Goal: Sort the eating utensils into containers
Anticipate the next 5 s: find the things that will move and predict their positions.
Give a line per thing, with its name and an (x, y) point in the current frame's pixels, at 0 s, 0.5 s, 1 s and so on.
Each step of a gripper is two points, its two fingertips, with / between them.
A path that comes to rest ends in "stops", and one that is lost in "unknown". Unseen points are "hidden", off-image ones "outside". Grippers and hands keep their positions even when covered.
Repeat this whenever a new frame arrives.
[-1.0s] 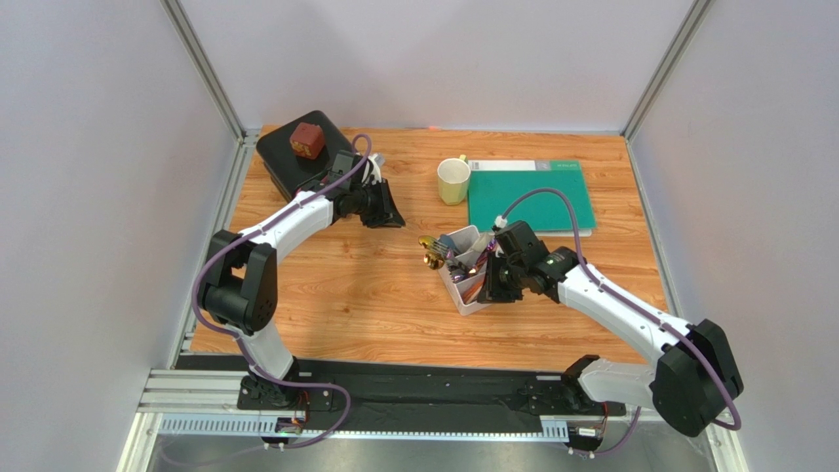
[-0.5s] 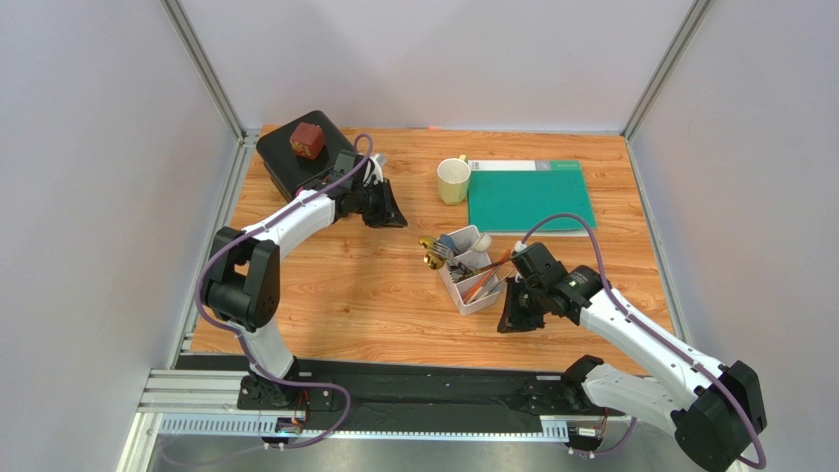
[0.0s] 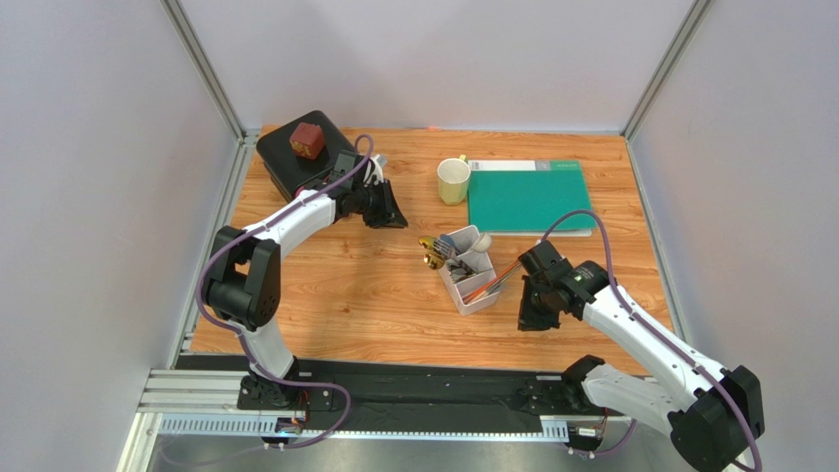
white utensil caddy with cutlery: (468, 269) (468, 269) (468, 269) (468, 268) (465, 266) (461, 262) (459, 255) (454, 245) (448, 233) stops
robot's left gripper: (404, 225)/(407, 224) (406, 223)/(408, 223) (405, 226)/(407, 225) (403, 233)/(405, 232) (399, 234)/(401, 234) (397, 235)/(399, 234) (395, 237)/(398, 237) (400, 241)/(403, 241) (400, 244)/(403, 243) (402, 242)/(405, 242) (407, 230)/(409, 229)
robot's right gripper: (521, 327)/(521, 327) (501, 334)/(501, 334) (478, 320)/(478, 320) (469, 317)/(469, 317) (464, 322)/(464, 322) (461, 319)/(461, 319) (458, 315)/(458, 315) (450, 299)/(450, 299) (435, 263)/(440, 263) (439, 256)/(442, 256) (446, 256)/(450, 256)

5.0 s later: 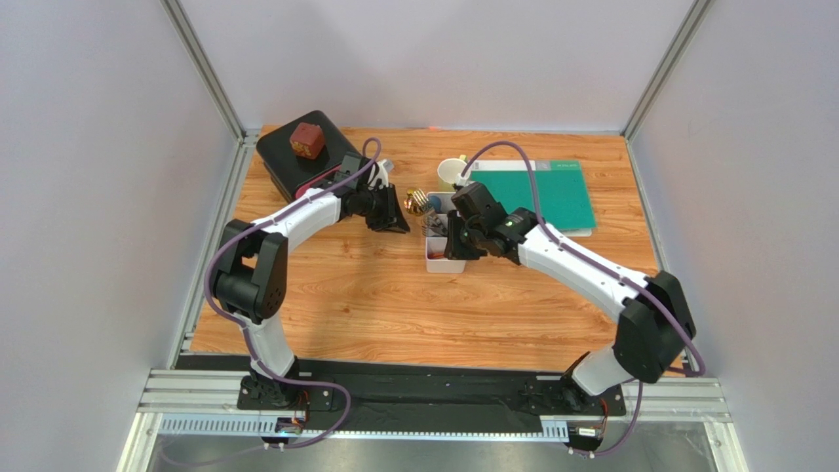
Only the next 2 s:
robot's left gripper: (406, 231)/(409, 230) (387, 212)/(392, 211) (371, 181)/(378, 179) (349, 152)/(357, 148) (352, 150)/(360, 147)
robot's right gripper: (447, 254)/(451, 254) (508, 175)/(520, 179) (558, 166)/(569, 174) (579, 169)/(587, 180) (563, 153)/(571, 164)

